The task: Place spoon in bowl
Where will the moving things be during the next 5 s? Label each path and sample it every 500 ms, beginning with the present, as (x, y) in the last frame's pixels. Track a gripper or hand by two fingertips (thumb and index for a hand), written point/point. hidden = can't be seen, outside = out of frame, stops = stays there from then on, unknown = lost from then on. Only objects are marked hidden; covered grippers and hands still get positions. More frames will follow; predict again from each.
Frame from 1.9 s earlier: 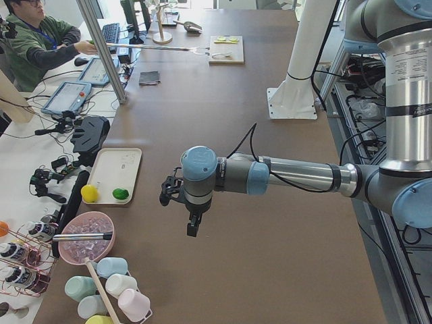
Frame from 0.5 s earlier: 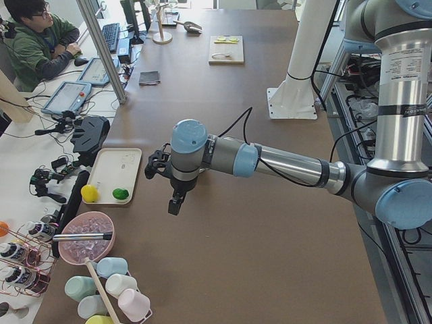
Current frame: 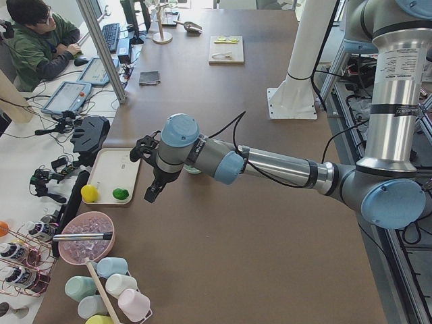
green bowl: (196, 163) hidden hidden (195, 159) (193, 144) (192, 129) (193, 115) (204, 102) stops
robot's left gripper: (153, 199)/(168, 179) (167, 191)/(178, 173) (178, 185)/(186, 168) (187, 177)/(193, 161) (191, 175)/(193, 168) (186, 152)/(186, 152) (191, 122)/(191, 122) (202, 110)/(203, 110) (202, 111)/(202, 109) (188, 126)/(193, 113) (174, 163)/(184, 147)
robot's right gripper: (217, 6)/(215, 1) (212, 18)/(211, 13) (210, 29)/(210, 24) (210, 30)/(211, 25) (211, 30)/(211, 25) (211, 30)/(211, 25) (211, 30)/(211, 25) (211, 30)/(211, 25) (211, 31)/(212, 26) (212, 33)/(213, 29) (219, 46)/(220, 40)

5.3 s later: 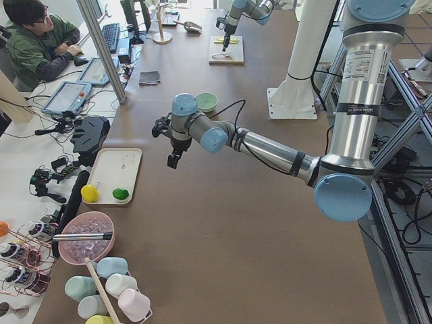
white spoon: (222, 55) (222, 55) (222, 55) (222, 55) (222, 55) (223, 54) (223, 53) (218, 69) (212, 84) (207, 96) (206, 97)
hand on the left: (59, 46)/(54, 53) (59, 46)/(54, 53) (57, 37)/(52, 41) (53, 23)/(49, 22) (50, 9)/(46, 4) stops
robot's right gripper: (223, 54)/(223, 48) (221, 59)/(219, 52) (218, 58)/(217, 52) (216, 59)/(215, 55) (217, 57)/(217, 56) (217, 57)/(217, 56) (216, 56)/(216, 55) (213, 64)/(213, 63) (207, 80)/(209, 79) (200, 90)/(202, 90) (198, 90)/(203, 88)

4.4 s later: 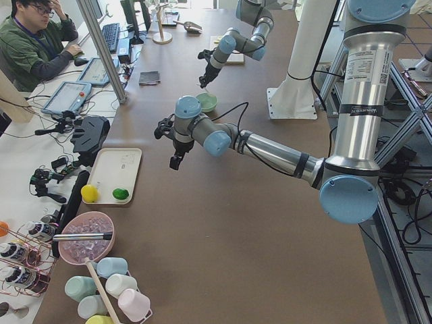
robot's left gripper: (176, 169)/(186, 153) (176, 169)/(186, 154) (176, 170)/(186, 154) (176, 170)/(186, 154) (165, 188)/(178, 170) (175, 209)/(187, 189) (191, 239)/(199, 215) (196, 241)/(204, 216) (198, 238)/(207, 213) stops
robot's right gripper: (201, 89)/(203, 88) (200, 91)/(202, 90) (198, 79)/(205, 74) (204, 53)/(206, 45) (212, 22)/(209, 15) (222, 5)/(219, 0) (229, 6)/(227, 2) stops

